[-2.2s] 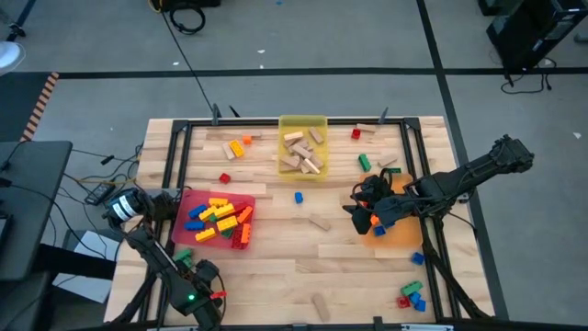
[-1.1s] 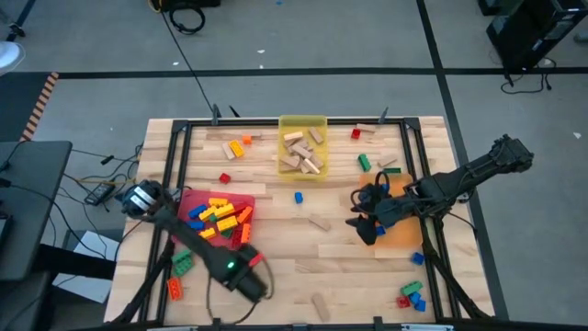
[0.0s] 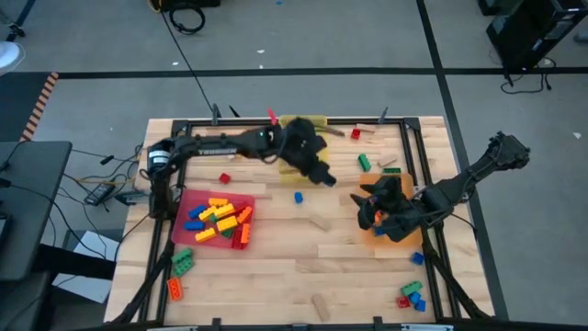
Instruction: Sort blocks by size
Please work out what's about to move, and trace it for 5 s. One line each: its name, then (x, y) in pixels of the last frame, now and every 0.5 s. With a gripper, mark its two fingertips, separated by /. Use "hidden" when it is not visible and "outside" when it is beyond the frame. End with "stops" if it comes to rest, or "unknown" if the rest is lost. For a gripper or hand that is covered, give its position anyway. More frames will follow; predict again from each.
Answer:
small blue block: (329, 182) (329, 174) (329, 171) (329, 172) (335, 166) (354, 167) hidden hidden hidden hidden (369, 217)
robot's left gripper: (331, 180)/(335, 183) (333, 170)/(334, 171) (332, 171)/(333, 173) (333, 170)/(334, 171) (338, 158)/(339, 162) (334, 139)/(334, 146) (313, 133)/(317, 142) (293, 135)/(298, 143) (264, 143)/(270, 152) (272, 164)/(275, 175) (291, 188)/(292, 201)
robot's right gripper: (351, 195)/(360, 187) (330, 186)/(340, 170) (325, 177)/(336, 161) (324, 174)/(329, 165) (325, 173)/(330, 163) (346, 163)/(354, 156) (370, 188)/(379, 186) (369, 211)/(378, 209) (366, 215)/(381, 214) (363, 206)/(376, 205) (363, 205)/(375, 202)

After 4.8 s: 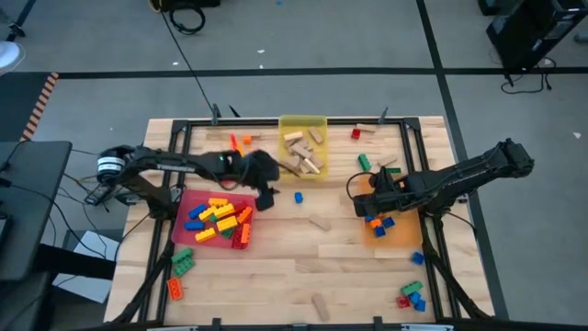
small blue block: (299, 197) (299, 197) (299, 197) (299, 197) (300, 199) (308, 196) (322, 170) (326, 145) (329, 144) stops
robot's left gripper: (278, 179)/(280, 191) (298, 192)/(299, 204) (300, 191)/(302, 202) (299, 191)/(301, 202) (300, 193)/(302, 201) (310, 197)/(310, 206) (323, 163)/(326, 170) (327, 138)/(329, 141) stops
robot's right gripper: (363, 205)/(376, 203) (361, 206)/(374, 202) (361, 207)/(373, 202) (359, 208)/(371, 204) (359, 209)/(370, 204) (358, 210)/(370, 205) (356, 190)/(362, 181) (338, 162)/(348, 145) (323, 152)/(336, 135) (324, 144)/(329, 137) (323, 144)/(329, 137)

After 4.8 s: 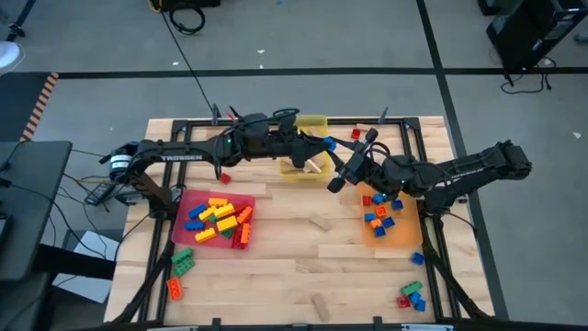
small blue block: (329, 143) (334, 139) (340, 157) (346, 174) (349, 185) hidden (386, 202) stops
robot's left gripper: (328, 140)/(330, 144) (327, 134)/(330, 140) (324, 119)/(327, 129) (320, 111)/(325, 123) (315, 105)/(321, 117) (292, 97)/(300, 109) (278, 106)/(285, 117) (280, 128)/(287, 140) (278, 163)/(286, 176) (274, 186)/(282, 201) (281, 196)/(289, 210)
robot's right gripper: (323, 144)/(329, 137) (327, 140)/(333, 133) (367, 127)/(375, 123) (350, 158)/(356, 153) (366, 198)/(372, 195) (382, 208)/(391, 206) (381, 222)/(396, 221) (386, 253)/(399, 250) (398, 300)/(411, 293) (400, 313)/(411, 306) (401, 310)/(413, 303)

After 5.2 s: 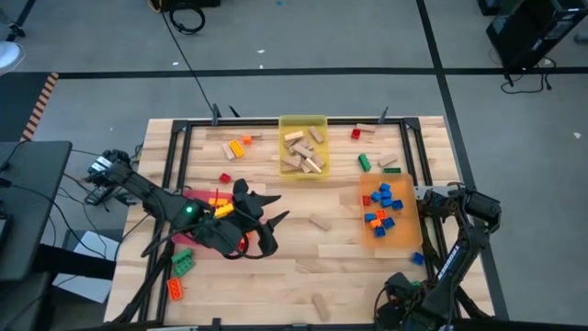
robot's left gripper: (282, 196)/(289, 210) (282, 196)/(289, 210) (282, 196)/(290, 210) (282, 196)/(290, 210) (282, 196)/(290, 210) (282, 196)/(290, 210) (283, 198)/(290, 213) (286, 207)/(291, 223) (284, 207)/(289, 223) (263, 207)/(267, 222) (242, 202)/(242, 218)
robot's right gripper: (397, 308)/(408, 301) (392, 306)/(403, 300) (387, 299)/(401, 292) (385, 297)/(398, 290) (384, 299)/(396, 292) (372, 265)/(383, 258) (387, 228)/(400, 224) (394, 229)/(407, 226) (388, 231)/(403, 227) (357, 242)/(368, 237) (329, 275)/(341, 269)

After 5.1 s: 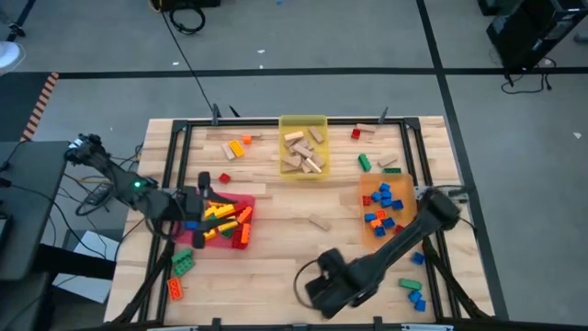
robot's left gripper: (238, 203)/(238, 219) (232, 202)/(230, 218) (231, 202)/(230, 218) (231, 202)/(230, 218) (233, 193)/(233, 209) (233, 176)/(236, 191) (224, 150)/(232, 162) (221, 144)/(230, 154) (222, 144)/(230, 154) (228, 145)/(235, 155) (233, 154)/(240, 165)
robot's right gripper: (325, 283)/(337, 277) (317, 307)/(328, 303) (317, 307)/(328, 303) (316, 308)/(326, 305) (314, 289)/(317, 287) (286, 207)/(288, 205) (297, 142)/(299, 140) (305, 147)/(309, 144) (303, 146)/(313, 136) (309, 156)/(320, 145) (334, 198)/(346, 189)

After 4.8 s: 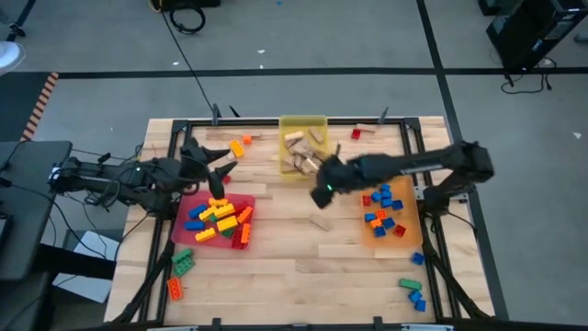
small red block: (224, 178) (224, 178) (224, 178) (224, 178) (224, 178) (224, 178) (231, 172) hidden (272, 136) (314, 140) (328, 154)
robot's left gripper: (231, 150)/(238, 161) (238, 145)/(246, 155) (236, 146)/(247, 151) (224, 155)/(237, 161) (220, 166)/(232, 176) (218, 174)/(231, 183) (226, 175)/(233, 179) (246, 160)/(253, 162) (291, 128)/(296, 129) (313, 136)/(316, 136) (332, 150)/(333, 148)
robot's right gripper: (319, 187)/(332, 178) (345, 199)/(355, 189) (350, 186)/(357, 175) (346, 183)/(351, 172) (343, 187)/(348, 177) (341, 181)/(346, 172) (340, 178)/(346, 169) (340, 174)/(347, 165) (327, 162)/(331, 149) (324, 156)/(329, 136) (322, 157)/(328, 137)

